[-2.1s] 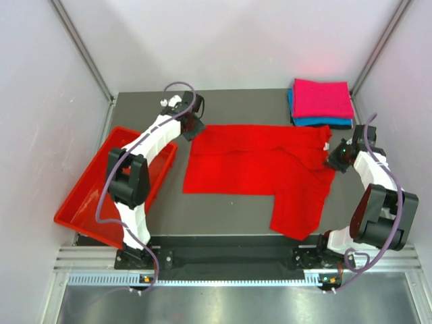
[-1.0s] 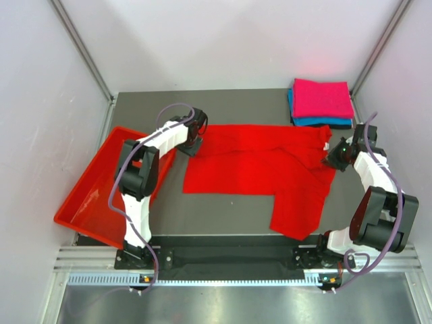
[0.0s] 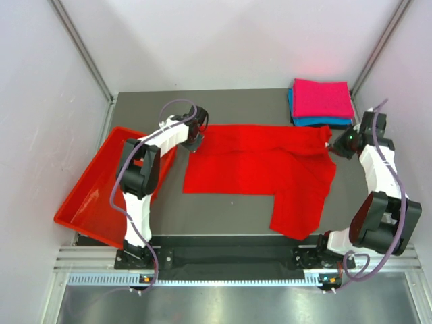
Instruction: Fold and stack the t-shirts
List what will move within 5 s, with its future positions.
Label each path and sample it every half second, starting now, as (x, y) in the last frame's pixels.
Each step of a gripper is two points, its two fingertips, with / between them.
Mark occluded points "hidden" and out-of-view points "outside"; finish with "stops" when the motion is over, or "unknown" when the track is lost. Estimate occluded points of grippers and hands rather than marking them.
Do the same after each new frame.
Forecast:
red t-shirt: (266, 169) (266, 165) (267, 161) (266, 158) (266, 160) (267, 160) (267, 159) (267, 159) (267, 164) stops
robot's left gripper: (195, 148)/(195, 148) (188, 116)/(188, 116) (192, 102)/(192, 102) (195, 90)/(195, 90) (194, 92)/(194, 92) (192, 101)/(192, 101) (190, 98)/(190, 98) (191, 96)/(191, 96) (192, 104)/(192, 104) (194, 125)/(194, 125) (196, 135)/(196, 135)
robot's right gripper: (329, 148)/(329, 148) (332, 113)/(332, 113) (332, 84)/(332, 84) (333, 78)/(333, 78) (333, 76)/(333, 76) (334, 83)/(334, 83) (339, 84)/(339, 84) (339, 75)/(339, 75) (331, 102)/(331, 102) (336, 113)/(336, 113) (333, 139)/(333, 139)

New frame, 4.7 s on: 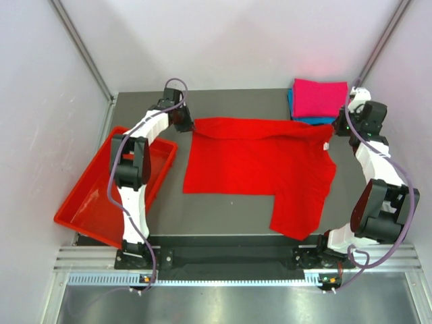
robot's left gripper: (195, 129)/(195, 129) (195, 137)/(197, 136) (194, 113)/(197, 112) (195, 129)/(198, 128) (197, 126)/(197, 126) (195, 120)/(195, 120) (192, 123)/(194, 122) (202, 130)/(205, 130) (203, 185)/(206, 185) (193, 198)/(194, 198) (194, 190)/(197, 190)
robot's right gripper: (333, 123)/(333, 123) (331, 146)/(333, 146) (322, 149)/(328, 151) (286, 148)/(292, 149) (273, 157)/(279, 157) (274, 158)/(278, 158) (276, 162)/(281, 162) (274, 175)/(279, 175) (275, 186)/(279, 186) (279, 200)/(283, 200) (280, 206)/(285, 206)

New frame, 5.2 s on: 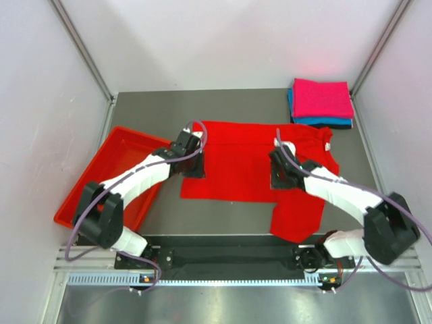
red t-shirt: (266, 171) (266, 171) (266, 177) stops
robot's left gripper: (202, 177)/(205, 177) (210, 169)/(212, 169) (200, 187)/(202, 187) (192, 210)/(194, 210) (211, 139)/(216, 138) (214, 133)/(217, 133) (211, 134)/(215, 133) (207, 133)/(210, 132) (204, 133)/(207, 132) (202, 132)/(205, 132) (197, 131)/(201, 130)
robot's right gripper: (275, 185)/(279, 185) (275, 165)/(279, 165) (274, 178)/(278, 178) (273, 191)/(278, 191) (298, 138)/(303, 139) (315, 135)/(320, 138) (314, 138)/(317, 140) (323, 143)/(323, 143) (328, 141)/(328, 141) (331, 133)/(331, 133) (330, 133)/(331, 134)

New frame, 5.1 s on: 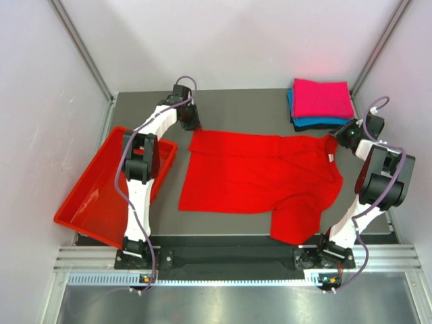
robot's left gripper: (198, 130)/(201, 129) (210, 130)/(214, 129) (210, 133)/(213, 132) (210, 133)/(213, 132) (209, 133)/(212, 132) (205, 132)/(208, 131) (205, 132)/(208, 131) (204, 132)/(207, 130) (200, 120)/(203, 119) (207, 139)/(210, 138) (207, 144)/(210, 143)
robot's right gripper: (331, 133)/(332, 134) (335, 141)/(337, 143) (324, 128)/(327, 131) (328, 141)/(328, 142) (334, 144)/(334, 144) (332, 137)/(333, 138) (335, 141)/(338, 144) (340, 144)/(342, 147) (337, 132)/(343, 135) (315, 145)/(322, 147) (313, 152)/(320, 154)

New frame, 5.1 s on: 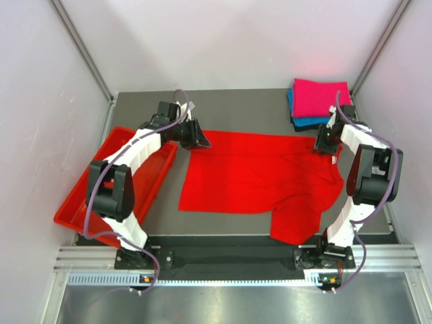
robot's left gripper: (207, 147)/(210, 145) (207, 147)/(210, 146) (206, 149)/(209, 148) (206, 150)/(209, 149) (207, 151)/(210, 150) (220, 155)/(223, 154) (258, 172)/(261, 172) (272, 174)/(276, 173) (276, 178)/(280, 178) (279, 184)/(283, 184) (283, 183)/(284, 183)
robot's right gripper: (313, 152)/(319, 154) (313, 158)/(313, 158) (303, 168)/(303, 168) (295, 177)/(295, 177) (290, 176)/(290, 176) (289, 171)/(295, 174) (326, 173)/(332, 178) (324, 180)/(328, 185) (325, 187)/(325, 187) stops

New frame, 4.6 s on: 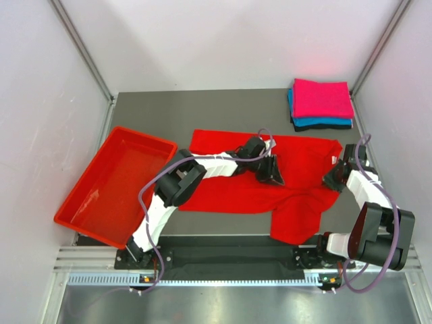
robot's left gripper: (279, 184)/(284, 184) (285, 183)/(285, 183) (282, 183)/(282, 183) (280, 182)/(280, 182) (273, 181)/(275, 181) (233, 133)/(235, 132) (228, 135)/(230, 134) (226, 134)/(228, 133) (225, 134)/(226, 133) (218, 131)/(220, 130) (217, 141)/(219, 140)
robot's right gripper: (324, 185)/(324, 185) (324, 186)/(324, 186) (329, 186)/(329, 186) (327, 191)/(327, 191) (330, 188)/(335, 193) (333, 151)/(339, 156) (333, 144)/(336, 146) (334, 146)/(334, 146) (338, 148)/(339, 148) (342, 142)/(344, 144) (336, 143)/(337, 144)

